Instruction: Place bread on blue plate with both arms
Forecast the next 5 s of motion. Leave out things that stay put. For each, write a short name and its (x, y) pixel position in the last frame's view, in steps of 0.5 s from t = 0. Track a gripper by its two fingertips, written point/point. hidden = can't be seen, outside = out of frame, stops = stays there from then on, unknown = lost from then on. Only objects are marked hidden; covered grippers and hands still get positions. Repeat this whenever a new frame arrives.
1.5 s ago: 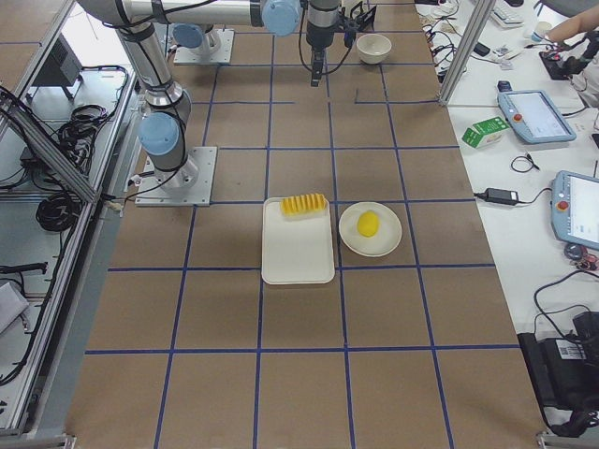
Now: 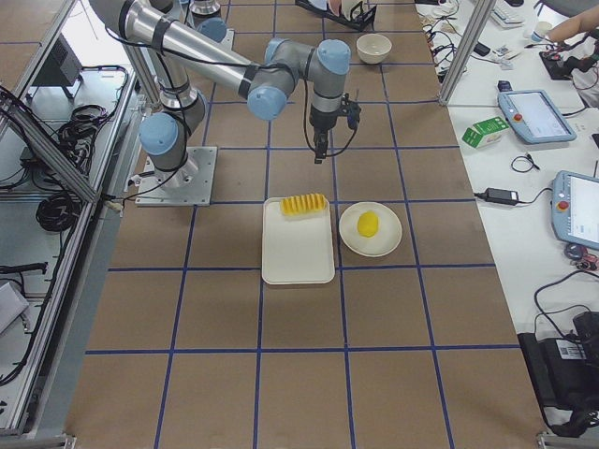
yellow ridged bread: (304, 204) (304, 204) (304, 204) (304, 205) (304, 205) (314, 191) (332, 167) (337, 138) (336, 107) (333, 97) (329, 88)
blue plate: (317, 1) (317, 1) (317, 1) (315, 1) (313, 0) (309, 5) (303, 15) (309, 43) (320, 80) (325, 87) (330, 94)
right gripper: (318, 164)/(319, 159) (314, 188)/(314, 182) (310, 211)/(310, 203) (310, 211)/(310, 203) (311, 211)/(311, 204) (320, 196)/(321, 189) (337, 171)/(338, 164) (341, 141)/(342, 135) (340, 109)/(341, 104) (336, 101)/(336, 95) (332, 92)/(332, 86)
left gripper: outside outside outside outside outside outside (304, 7)/(304, 3) (310, 30)/(310, 27) (319, 66)/(319, 64) (323, 73)/(323, 73) (328, 79)/(328, 81)

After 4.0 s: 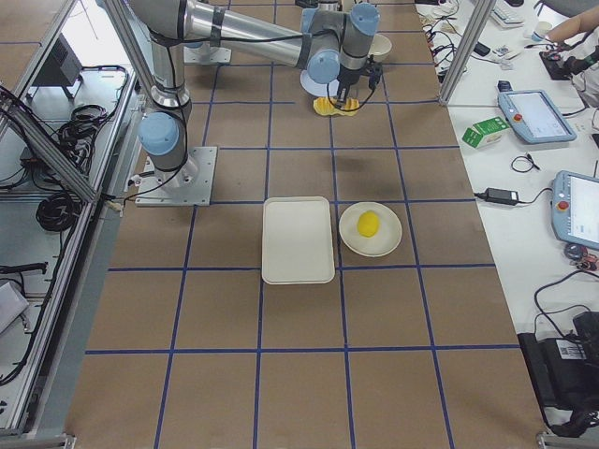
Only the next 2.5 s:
yellow ridged bread: (336, 107) (333, 97) (329, 88) (329, 90) (329, 95) (329, 95)
blue plate: (320, 80) (325, 87) (330, 94) stops
right gripper: (340, 109)/(341, 104) (336, 101)/(336, 95) (332, 92)/(332, 86) (331, 93)/(331, 87) (330, 97)/(330, 91) (335, 94)/(336, 88)
left gripper: (319, 66)/(319, 64) (323, 73)/(323, 73) (328, 79)/(328, 81) (328, 80)/(328, 83) (328, 80)/(328, 83) (328, 63)/(328, 61)

